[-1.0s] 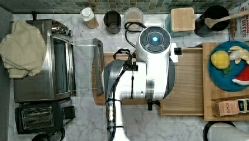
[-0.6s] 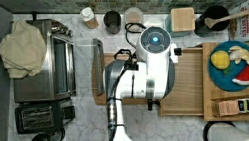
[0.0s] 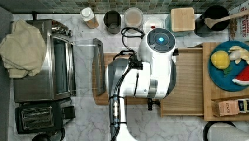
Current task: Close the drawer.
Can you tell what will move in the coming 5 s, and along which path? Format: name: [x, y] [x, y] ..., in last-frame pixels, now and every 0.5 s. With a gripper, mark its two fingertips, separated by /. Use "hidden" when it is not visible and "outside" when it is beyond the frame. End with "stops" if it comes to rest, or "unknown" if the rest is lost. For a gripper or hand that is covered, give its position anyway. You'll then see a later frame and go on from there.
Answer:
wooden drawer with black handle: [182, 81] [182, 81] [182, 81] [182, 81] [182, 81] [184, 81] [195, 81] [205, 81] [216, 81] [220, 81] [223, 81]
gripper: [142, 71]/[139, 69] [137, 73]/[134, 72] [138, 78]/[135, 77] [138, 82]/[136, 82] [139, 75]/[136, 75] [144, 80]/[141, 79] [151, 79]/[148, 79] [161, 80]/[158, 81] [182, 80]/[179, 80] [189, 80]/[185, 80] [189, 80]/[185, 80]

